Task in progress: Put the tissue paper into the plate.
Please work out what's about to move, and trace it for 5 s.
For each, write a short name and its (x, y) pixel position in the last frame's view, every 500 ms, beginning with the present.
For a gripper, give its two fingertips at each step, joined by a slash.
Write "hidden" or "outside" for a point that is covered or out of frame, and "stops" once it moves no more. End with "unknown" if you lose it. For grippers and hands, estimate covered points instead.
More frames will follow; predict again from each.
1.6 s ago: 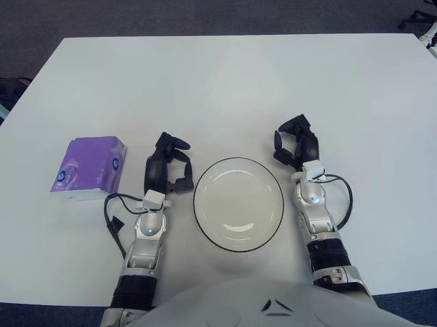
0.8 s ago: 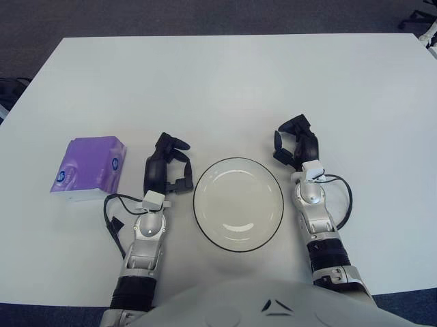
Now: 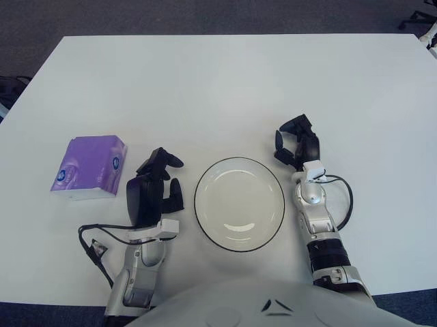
left gripper: (175, 178)/(183, 165) (170, 172)/(170, 156) (165, 166)/(156, 148) (160, 159)/(143, 139) (132, 168)/(105, 119) (105, 181)/(84, 113) (80, 198)/(76, 117) (75, 204)/(76, 123) (82, 209)/(92, 131) (92, 201)/(103, 126) (102, 192)/(115, 121)

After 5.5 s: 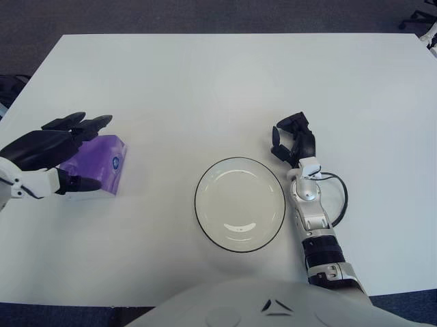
purple tissue pack: (89, 168) (89, 168) (90, 167) (94, 167) (94, 166) (94, 160) (95, 145) (94, 144) (92, 140) (93, 138) (97, 136)
left gripper: (101, 185)/(112, 117) (103, 188)/(117, 123) (106, 191)/(122, 130) (113, 191)/(126, 131) (113, 191)/(126, 130) (117, 185)/(124, 125) (124, 169)/(115, 113) (122, 164)/(120, 123) (112, 153)/(114, 126) (111, 147)/(113, 125) (114, 144)/(117, 126)
right gripper: (274, 126)/(277, 125) (274, 126)/(277, 126) (275, 127)/(277, 126) (275, 127)/(278, 126) (276, 128)/(279, 127) (277, 128)/(279, 127) (277, 129)/(279, 127) (279, 131)/(281, 129) (280, 130)/(282, 129) (281, 130)/(284, 129) (283, 130)/(285, 128)

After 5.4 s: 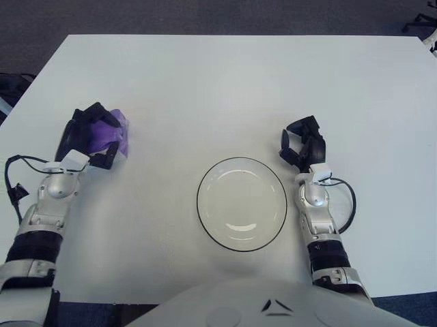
purple tissue pack: (101, 135) (114, 131) (136, 114) (163, 115) (190, 121) (217, 126) (223, 124) stops
left gripper: (117, 142)/(121, 126) (125, 130)/(127, 114) (132, 114)/(134, 97) (151, 115)/(154, 101) (173, 120)/(177, 109) (194, 126)/(200, 118) (195, 126)/(204, 120) (194, 125)/(203, 120) (194, 125)/(203, 120) (211, 132)/(226, 124) (229, 143)/(255, 108)

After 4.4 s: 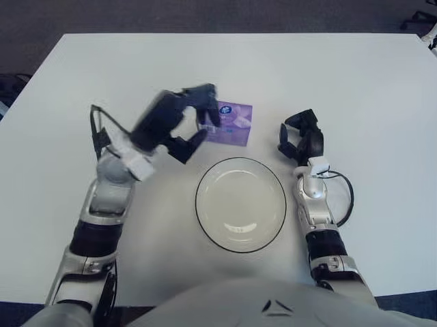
purple tissue pack: (224, 123) (223, 123) (223, 123) (223, 123) (223, 123) (224, 120) (226, 116) (229, 113) (226, 113) (220, 114) (216, 113)
left gripper: (206, 130)/(218, 127) (229, 142)/(254, 112) (227, 149)/(259, 91) (223, 149)/(252, 91) (219, 148)/(246, 93) (217, 142)/(243, 91) (221, 135)/(242, 92) (226, 127)/(240, 93) (223, 125)/(237, 94) (217, 125)/(230, 95) (213, 124)/(225, 94)

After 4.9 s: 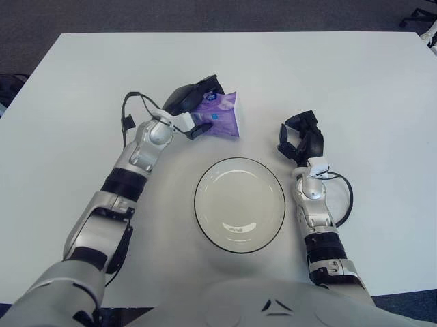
purple tissue pack: (215, 114) (220, 108) (231, 123) (245, 155) (240, 189) (240, 190) (244, 183) (247, 176) stops
left gripper: (212, 125)/(224, 95) (218, 122)/(229, 87) (222, 138)/(239, 100) (230, 166)/(255, 131) (222, 190)/(256, 172) (223, 194)/(260, 166) (228, 193)/(267, 149) (232, 192)/(273, 131) (230, 191)/(271, 124) (219, 174)/(251, 104) (191, 130)/(198, 63)

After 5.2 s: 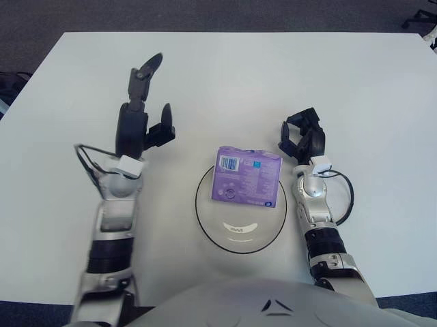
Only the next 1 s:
left gripper: (168, 104)/(161, 54) (153, 106)/(150, 94) (158, 119)/(154, 113)

